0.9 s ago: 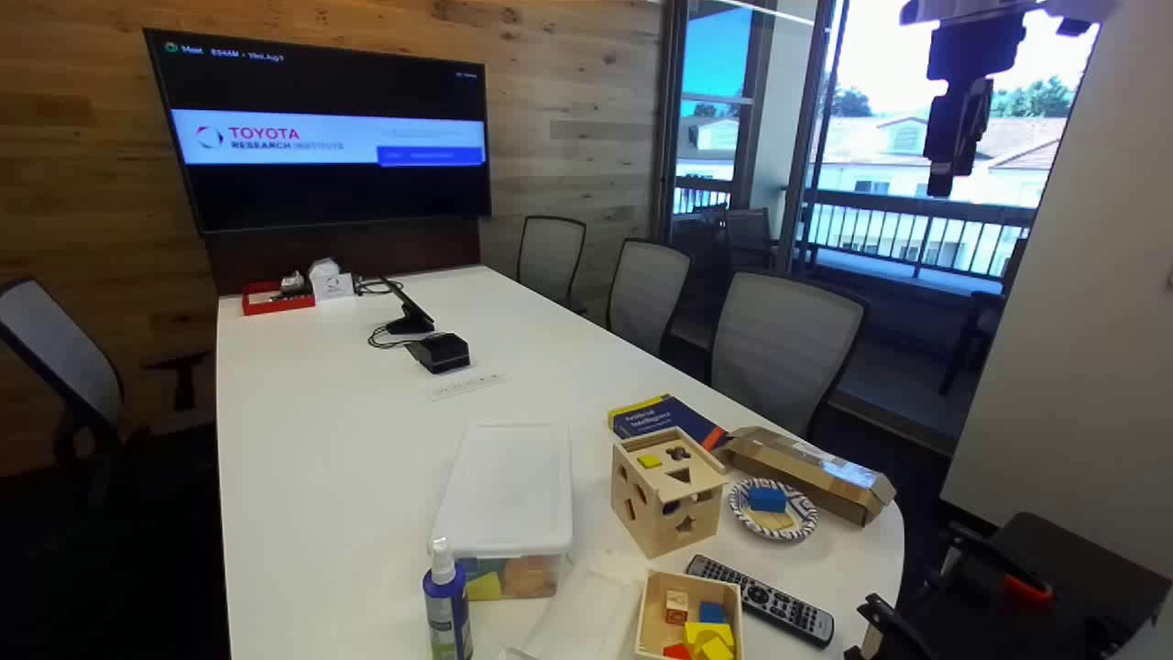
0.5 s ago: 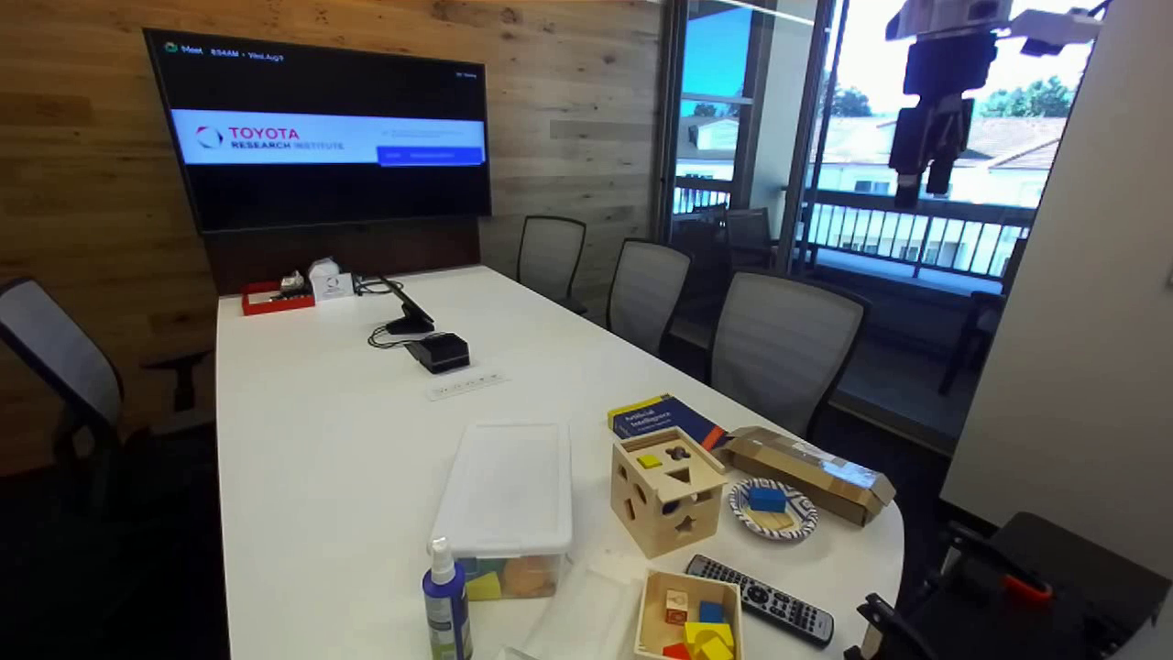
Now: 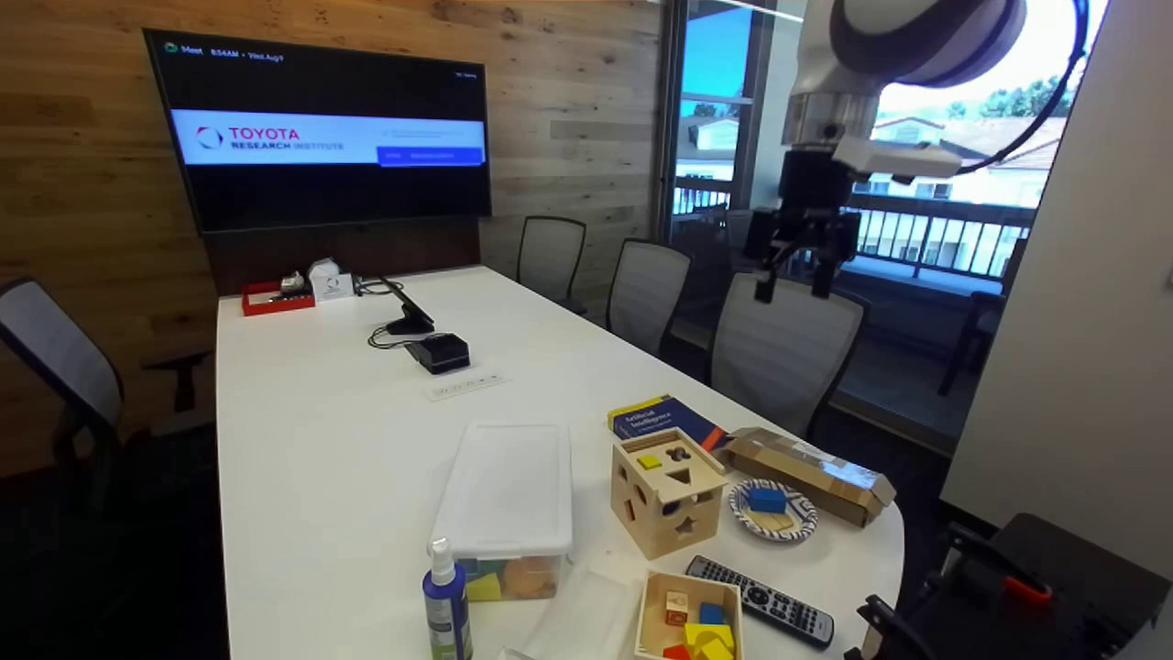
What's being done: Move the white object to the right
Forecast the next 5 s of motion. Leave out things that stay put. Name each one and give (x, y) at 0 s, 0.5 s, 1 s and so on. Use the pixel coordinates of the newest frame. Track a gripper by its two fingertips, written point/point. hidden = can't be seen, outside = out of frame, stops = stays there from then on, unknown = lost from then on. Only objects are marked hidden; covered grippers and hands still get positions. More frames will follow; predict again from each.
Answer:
small translucent white plastic tray: (579, 625) (579, 625) (579, 625) (579, 625) (579, 625) (579, 625) (579, 625) (578, 626) (573, 626) (565, 619) (559, 603)
gripper: (814, 297)/(762, 301) (723, 414)/(655, 416) (674, 502)/(599, 483) (665, 586)/(593, 552) (634, 621)/(567, 586) outside/(558, 631) outside outside outside outside (591, 636)/(579, 632)

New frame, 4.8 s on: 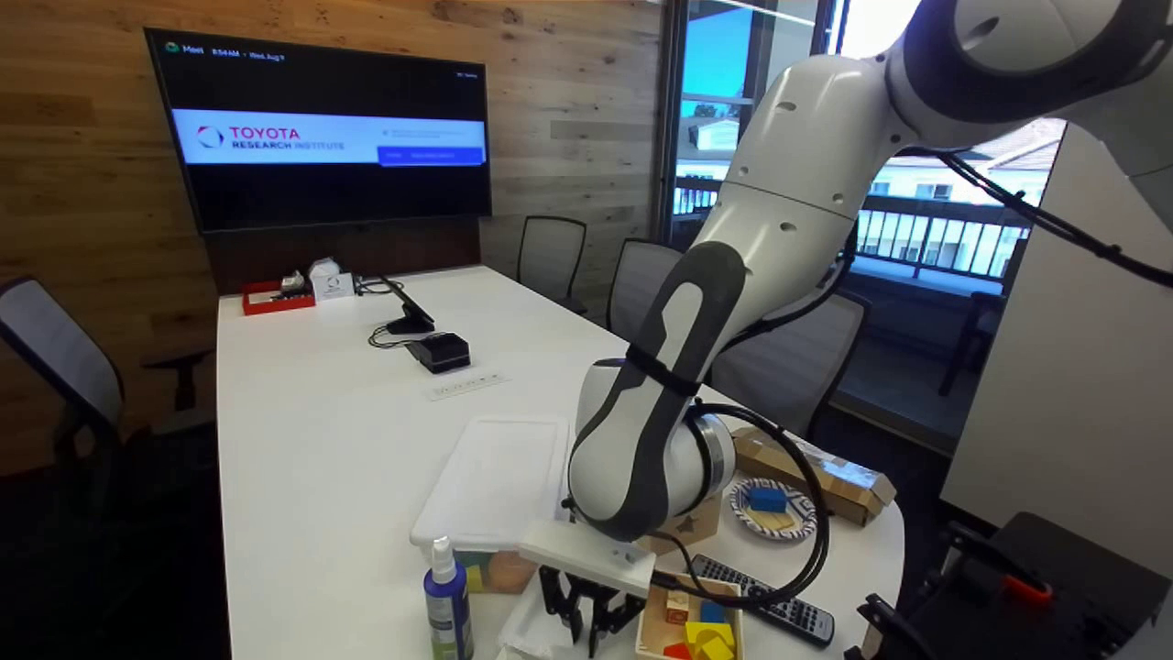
small translucent white plastic tray: (559, 610) (559, 592) (592, 503) (627, 410) (630, 347) (609, 359) (597, 402) (592, 431) (592, 444) (592, 457) (592, 457)
gripper: (590, 648)/(578, 644) (600, 624)/(587, 620) (647, 565)/(634, 561) (677, 439)/(666, 437) (663, 366)/(654, 365) (641, 376)/(633, 376) (634, 423)/(627, 424) (629, 442)/(621, 443) (629, 416)/(600, 421) (622, 381)/(583, 386) (626, 362)/(582, 366)

